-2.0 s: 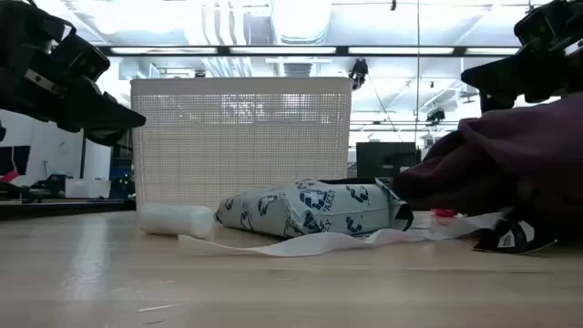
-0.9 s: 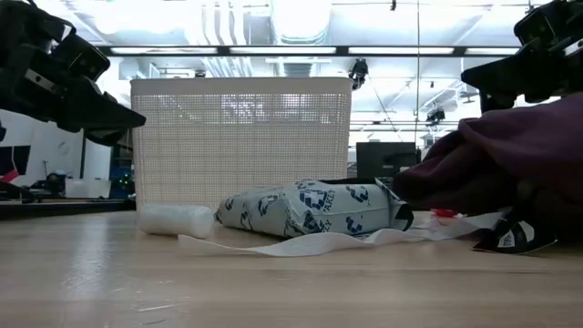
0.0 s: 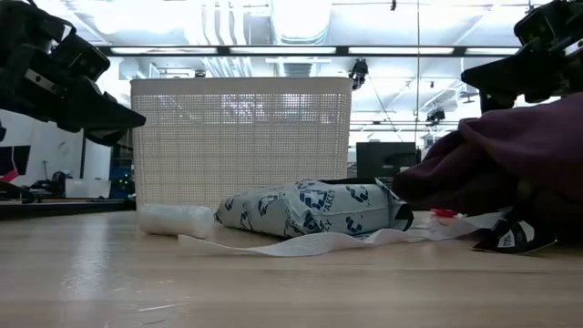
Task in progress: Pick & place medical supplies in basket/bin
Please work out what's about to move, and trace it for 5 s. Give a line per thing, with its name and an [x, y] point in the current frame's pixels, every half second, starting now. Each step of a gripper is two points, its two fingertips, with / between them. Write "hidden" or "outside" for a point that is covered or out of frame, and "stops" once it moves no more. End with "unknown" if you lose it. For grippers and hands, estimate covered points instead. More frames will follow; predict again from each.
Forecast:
small red packet: [445, 214] [445, 214] [445, 214] [445, 214] [445, 214] [445, 214] [445, 215] [444, 208] [414, 167] [377, 48] [335, 31]
robot's right gripper: [461, 77]/[461, 77] [461, 67]/[460, 67] [444, 81]/[444, 87] [435, 91]/[454, 104] [423, 154]/[452, 159] [422, 189]/[451, 191] [433, 218]/[458, 217] [438, 212]/[448, 212] [410, 174]/[419, 176] [363, 50]/[367, 55] [320, 32]/[321, 40]

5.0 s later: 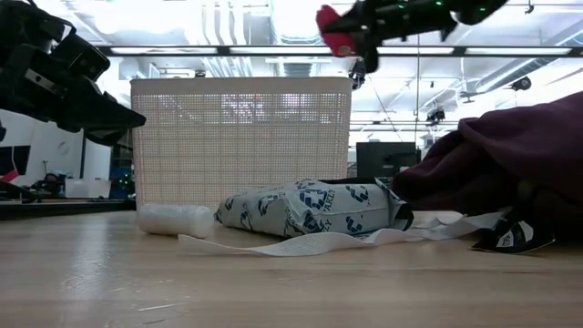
small red packet: [335, 31] [301, 44] [288, 164] hidden hidden hidden hidden hidden hidden hidden hidden
grey printed plastic pouch: [313, 209] [313, 209] [313, 209] [313, 209] [313, 209] [313, 209] [313, 209] [312, 208] [308, 199] [305, 156] [289, 64]
robot's right gripper: [320, 32]/[321, 40] [287, 45]/[289, 53] [286, 41]/[293, 60] outside/[276, 9] [305, 66]/[312, 92] [305, 128]/[326, 147] [307, 143]/[332, 155] [301, 181]/[328, 191] [303, 214]/[320, 219] [320, 195]/[320, 195] [293, 63]/[293, 63]

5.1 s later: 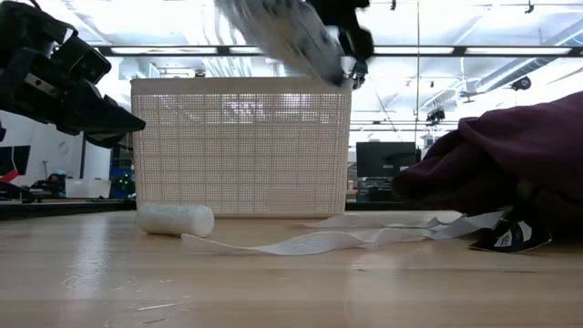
grey printed plastic pouch: [282, 31] [280, 34] [283, 96] hidden hidden hidden hidden hidden hidden hidden hidden
robot's right gripper: [284, 29]/[284, 29] [282, 13]/[282, 13] [285, 87]/[285, 87] [282, 100]/[282, 100] [286, 106]/[288, 103] [286, 96]/[293, 87] [277, 38]/[286, 44] outside/[294, 13] [268, 2]/[267, 36] [202, 80]/[218, 101] [164, 188]/[188, 190]

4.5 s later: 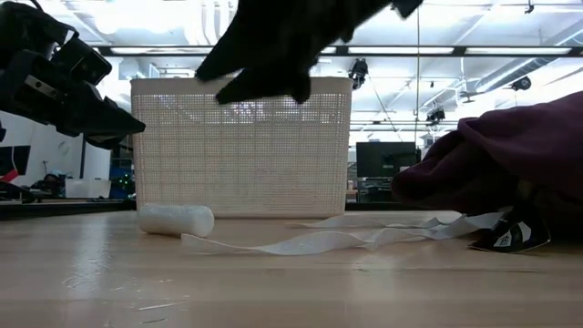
white gauze roll: [176, 220] [171, 220] [167, 219] [177, 171] [197, 92] [217, 58] [229, 77] hidden hidden hidden hidden
robot's left gripper: [140, 130]/[140, 130] [139, 131]/[139, 131] [139, 132]/[139, 132] [139, 132]/[139, 132] [139, 132]/[139, 132] [139, 132]/[139, 132] [139, 132]/[139, 132] [139, 131]/[139, 131] [140, 131]/[140, 131] [140, 131]/[140, 131] [145, 110]/[145, 110]
robot's right gripper: [202, 80]/[218, 101] [164, 188]/[188, 190] [178, 226]/[198, 222] [150, 125]/[151, 125] [185, 13]/[185, 13] [225, 60]/[225, 60] [226, 67]/[235, 71] outside outside [425, 33]/[423, 37] [451, 53]/[451, 54]

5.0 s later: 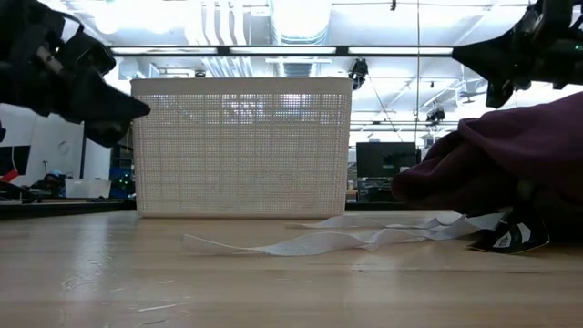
robot's left gripper: [145, 110]/[145, 110] [156, 35]/[142, 11] [131, 33]/outside [87, 36]/[45, 5] outside outside outside outside outside [241, 29]/[250, 13] [229, 66]/[238, 63]
robot's right gripper: [451, 53]/[451, 54] [445, 68]/[445, 68] [445, 69]/[445, 69] [445, 69]/[445, 69] [444, 88]/[444, 89] [444, 88]/[444, 89] [444, 89]/[444, 89] [444, 89]/[444, 89] [444, 89]/[444, 89] [444, 89]/[444, 89] [444, 98]/[444, 98]

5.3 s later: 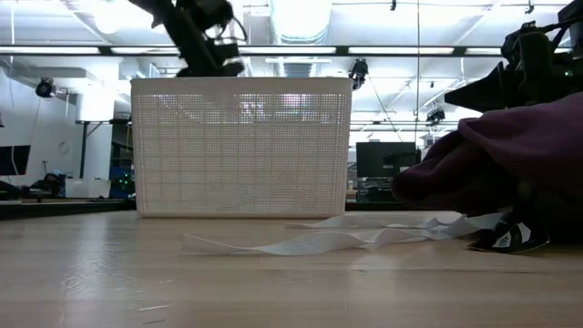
robot's left gripper: [221, 95]/[228, 96] [217, 136]/[224, 138] [223, 138]/[234, 141] [269, 72]/[280, 64] outside outside outside [134, 43]/[134, 43] [136, 77]/[136, 77] [140, 86]/[140, 86] [141, 92]/[141, 92]
robot's right gripper: [444, 99]/[444, 99] [444, 100]/[444, 100] [444, 100]/[444, 100] [444, 98]/[444, 98] [444, 89]/[444, 89] [444, 88]/[444, 88] [444, 88]/[444, 88] [456, 68]/[455, 68] stops

